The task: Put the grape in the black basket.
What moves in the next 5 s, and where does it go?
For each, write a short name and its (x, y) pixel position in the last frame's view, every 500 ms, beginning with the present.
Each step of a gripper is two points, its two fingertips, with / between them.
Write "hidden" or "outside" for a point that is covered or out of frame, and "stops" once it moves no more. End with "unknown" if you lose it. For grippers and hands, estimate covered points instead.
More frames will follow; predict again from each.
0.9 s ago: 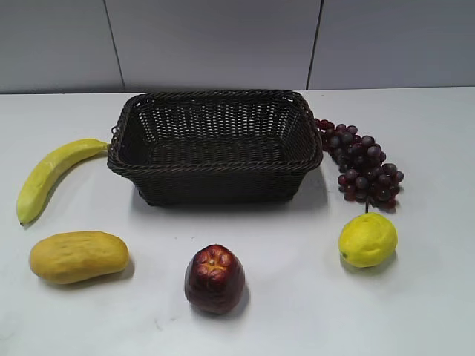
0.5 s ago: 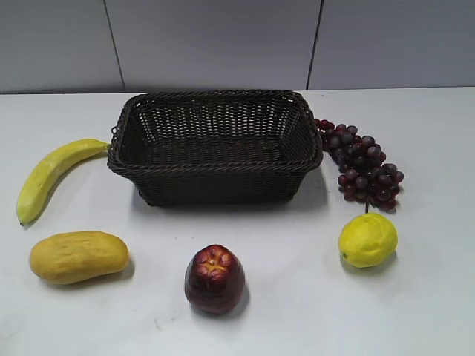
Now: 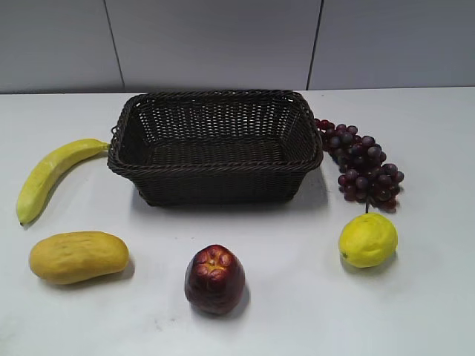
bunch of purple grapes: (362, 163) (362, 163) (362, 163) (362, 163) (358, 162) (353, 160) (370, 100) (372, 47) (315, 73) (260, 99) (239, 134)
robot's right gripper: outside outside outside (352, 129)/(396, 125) (332, 160)/(370, 156) (339, 169)/(356, 167) (344, 147)/(361, 144) outside outside (233, 95)/(249, 89) (221, 117)/(256, 103)

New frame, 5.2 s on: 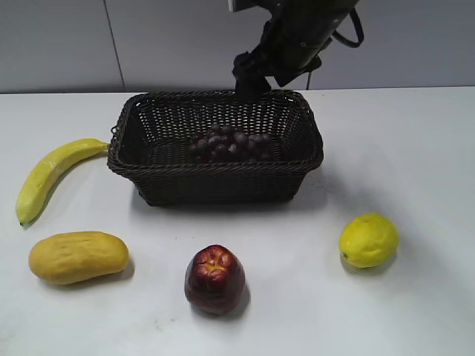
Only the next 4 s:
robot's right gripper: (222, 104)/(257, 90) (325, 26)/(365, 17) outside outside outside outside outside outside outside

